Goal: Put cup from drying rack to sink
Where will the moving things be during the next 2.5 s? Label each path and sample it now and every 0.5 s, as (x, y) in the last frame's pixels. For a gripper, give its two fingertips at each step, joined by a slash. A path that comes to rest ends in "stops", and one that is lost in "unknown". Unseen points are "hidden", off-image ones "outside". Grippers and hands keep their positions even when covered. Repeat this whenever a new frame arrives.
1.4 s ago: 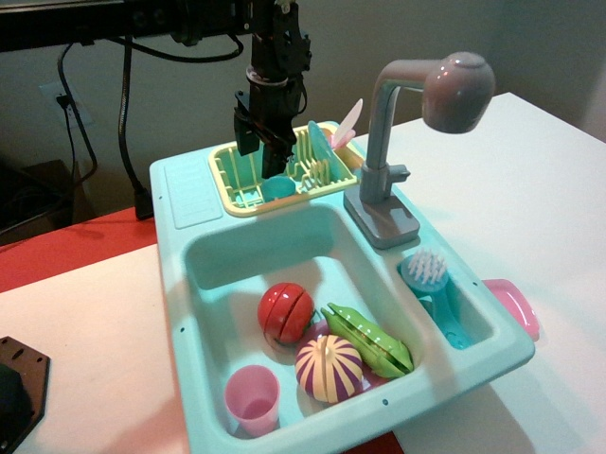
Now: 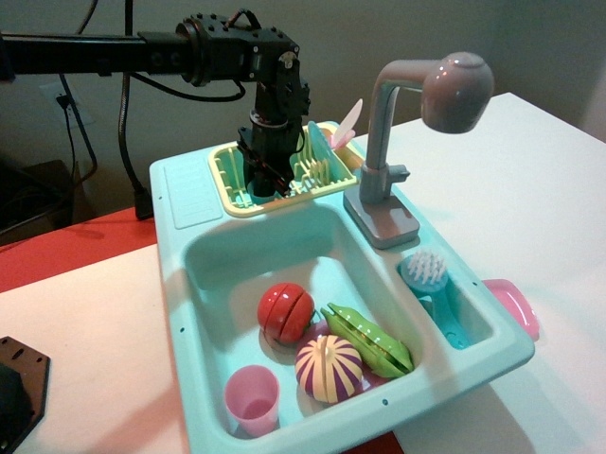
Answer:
blue plastic cup: (273, 197) (279, 179) (286, 162) (285, 182) (279, 228) (272, 274)
robot gripper: (265, 199)/(261, 180) (274, 176)/(270, 160) (282, 153)/(279, 141) (284, 171)/(279, 161) (280, 216)/(273, 206) (276, 261)/(266, 252)

